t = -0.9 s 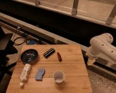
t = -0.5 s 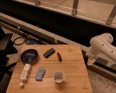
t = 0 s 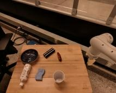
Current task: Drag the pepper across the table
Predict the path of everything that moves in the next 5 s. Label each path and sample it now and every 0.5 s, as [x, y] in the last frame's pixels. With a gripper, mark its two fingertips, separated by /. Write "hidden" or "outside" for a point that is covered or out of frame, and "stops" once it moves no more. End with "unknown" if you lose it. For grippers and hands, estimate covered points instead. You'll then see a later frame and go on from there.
robot's right gripper: [89, 66]/[86, 56] [89, 66]/[86, 56] [89, 66]/[86, 56] [89, 66]/[86, 56] [85, 65]/[82, 55] [80, 62]/[76, 52] [76, 60]/[72, 51] [73, 57]/[69, 49] [72, 57]/[66, 47] [68, 57]/[63, 46] [67, 56]/[63, 45]

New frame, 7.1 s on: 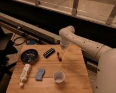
robot's right gripper: [61, 58]/[64, 48] [59, 57]/[66, 49] [58, 56]/[66, 50] [56, 57]/[64, 51] [55, 58]/[63, 51] [54, 59]/[63, 53] [54, 60]/[62, 55] [55, 60]/[60, 57] [57, 59]/[59, 57] stops

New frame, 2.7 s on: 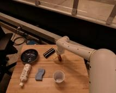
red pepper: [59, 57] [59, 57] [60, 57] [60, 57] [60, 57] [60, 57] [60, 57] [60, 57] [59, 57] [60, 56] [63, 56]
robot's right gripper: [54, 60]/[62, 54] [54, 61]/[62, 56] [57, 59]/[60, 57] [57, 59]/[60, 57] [57, 59]/[60, 57] [57, 58]/[59, 57] [57, 58]/[59, 56] [56, 58]/[59, 56] [56, 58]/[59, 56] [56, 57]/[58, 56] [62, 56]/[62, 55]

